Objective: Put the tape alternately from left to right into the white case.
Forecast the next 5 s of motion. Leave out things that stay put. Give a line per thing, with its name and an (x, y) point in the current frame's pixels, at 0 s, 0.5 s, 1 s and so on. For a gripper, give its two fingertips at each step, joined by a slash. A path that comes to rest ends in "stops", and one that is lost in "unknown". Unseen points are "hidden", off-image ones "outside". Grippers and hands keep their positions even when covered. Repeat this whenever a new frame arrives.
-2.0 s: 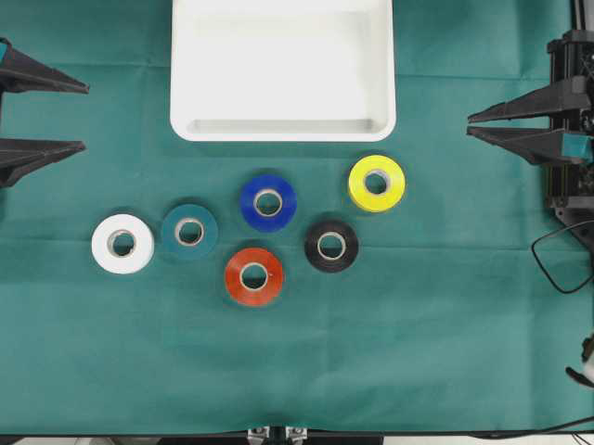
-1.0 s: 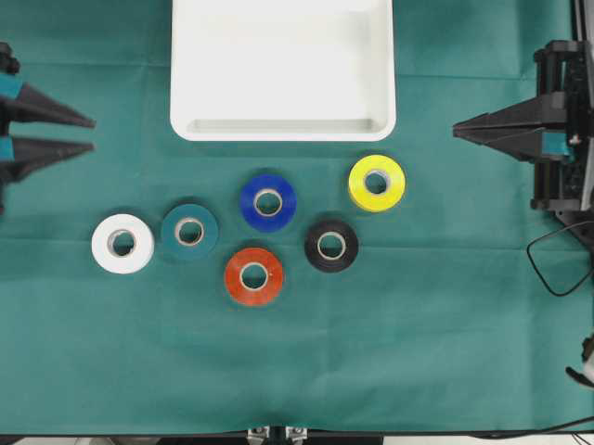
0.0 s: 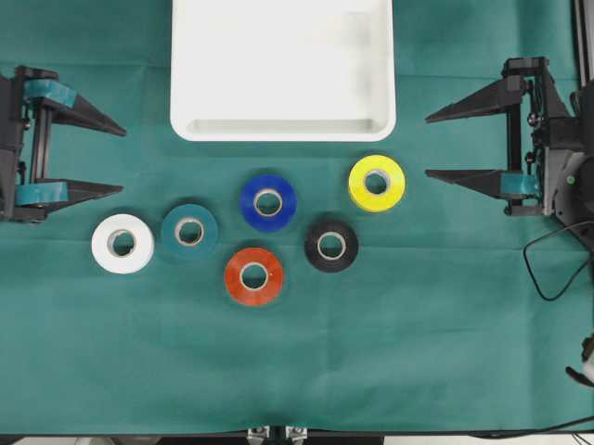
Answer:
robot's left gripper: (126, 132)/(120, 193) (146, 142)/(143, 200) (162, 147)/(159, 204) (172, 142)/(171, 198) stops
robot's right gripper: (434, 178)/(432, 117) (415, 180)/(415, 122) (386, 167)/(391, 113) (356, 168)/(362, 116) (350, 167)/(356, 115) (349, 170)/(355, 119) (349, 204)/(354, 152) (357, 217)/(362, 166) (375, 220)/(382, 173) (376, 222)/(384, 177) (368, 222)/(376, 177)

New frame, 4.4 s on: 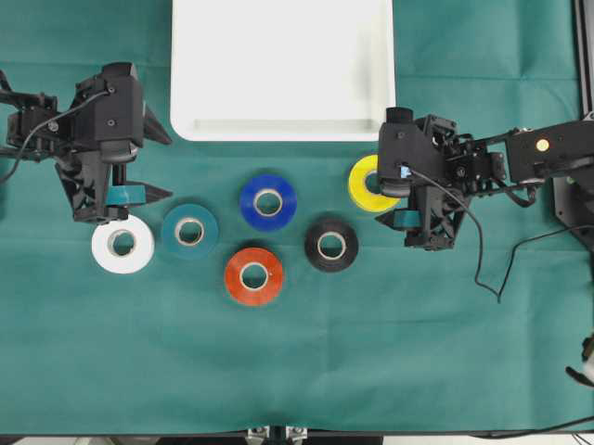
yellow tape roll: (377, 184) (375, 183) (374, 182) (371, 181) (360, 178) (352, 142) (351, 93) (343, 95) (335, 97) (330, 98) (328, 99)
robot's right gripper: (376, 222)/(384, 177) (369, 221)/(377, 177) (364, 213)/(369, 185) (367, 206)/(370, 190) (357, 213)/(359, 194) (343, 164)/(347, 145) (341, 120)/(348, 104) (337, 112)/(344, 96) (337, 112)/(344, 96) (331, 124)/(349, 84) (331, 124)/(349, 85)

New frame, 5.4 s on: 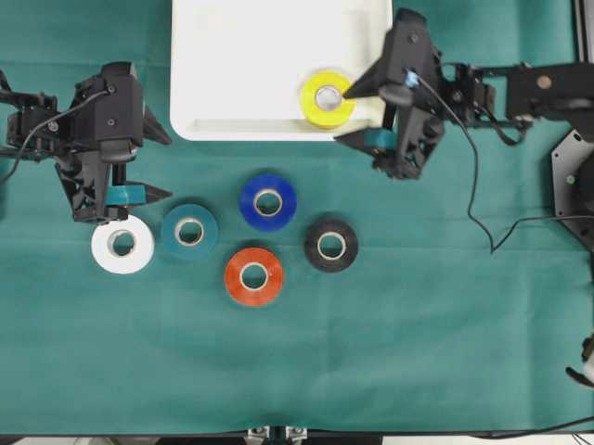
robot's left gripper: (170, 142)/(169, 197) (170, 142)/(169, 197) (170, 142)/(169, 198) (169, 142)/(170, 197) (168, 143)/(169, 198) (166, 157)/(168, 211) (162, 184)/(169, 234) (173, 188)/(182, 236) (178, 192)/(188, 239) (181, 194)/(192, 241) (186, 212)/(188, 222)
robot's right gripper: (335, 139)/(349, 97) (359, 175)/(366, 128) (364, 186)/(368, 137) (341, 193)/(347, 147) (323, 205)/(329, 159) stops

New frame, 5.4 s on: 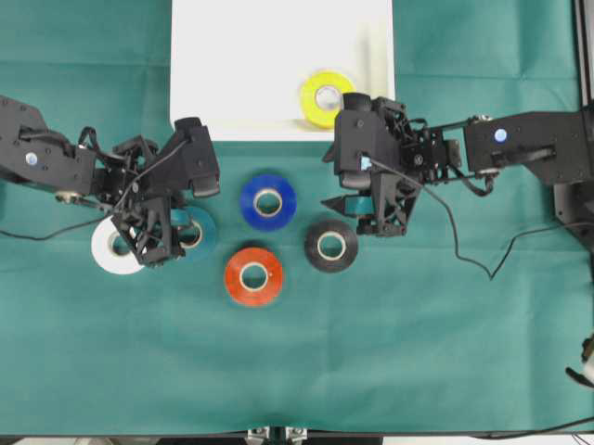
teal tape roll: (188, 234) (208, 237) (210, 193) (211, 136) (213, 79) (215, 61) (218, 43) (221, 29) stops
robot's left gripper: (187, 216)/(188, 219) (208, 218)/(208, 222) (209, 205)/(210, 209) (213, 131)/(213, 135) (211, 61)/(212, 65) (214, 15)/(215, 19) (214, 8)/(215, 11) outside/(223, 34) outside/(219, 44) (210, 31)/(225, 100) (210, 99)/(211, 171)

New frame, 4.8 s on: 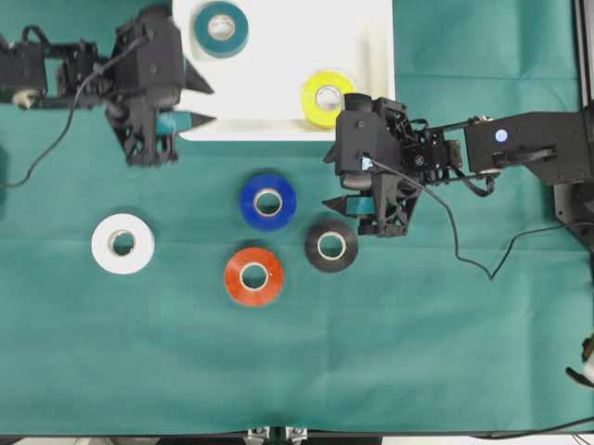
robot's left gripper: (212, 75)/(217, 148) (206, 130)/(205, 201) (201, 153)/(196, 224) (201, 159)/(195, 230) stops
robot's right gripper: (324, 205)/(330, 160) (324, 206)/(330, 161) (324, 205)/(329, 160) (324, 205)/(330, 160) (324, 205)/(330, 160) (317, 207)/(323, 162) (306, 218)/(310, 172) (301, 237)/(295, 189) (290, 231)/(284, 185) (278, 237)/(271, 192) (276, 239)/(269, 195)

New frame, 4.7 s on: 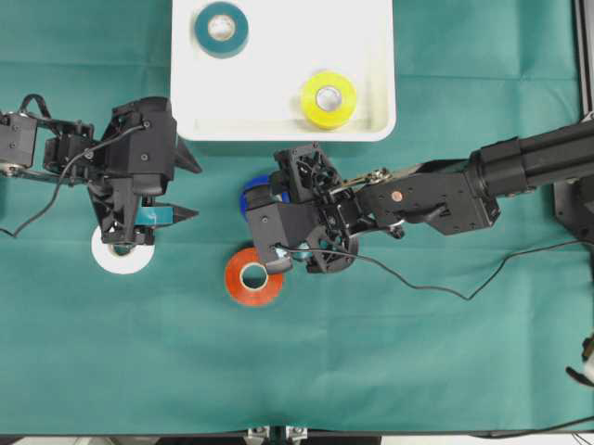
blue tape roll: (268, 203) (267, 201) (266, 198) (265, 196) (267, 188) (266, 176) (291, 103) (319, 27) (330, 24) (336, 26) (334, 33)
robot's right gripper: (276, 238)/(269, 193) (274, 240)/(267, 198) (270, 228)/(267, 209) (268, 228)/(265, 208) (271, 222)/(268, 201) (271, 209)/(268, 188) (297, 121)/(299, 100) (314, 56)/(320, 36) (322, 52)/(328, 33) (329, 53)/(335, 35) (324, 67)/(340, 19)

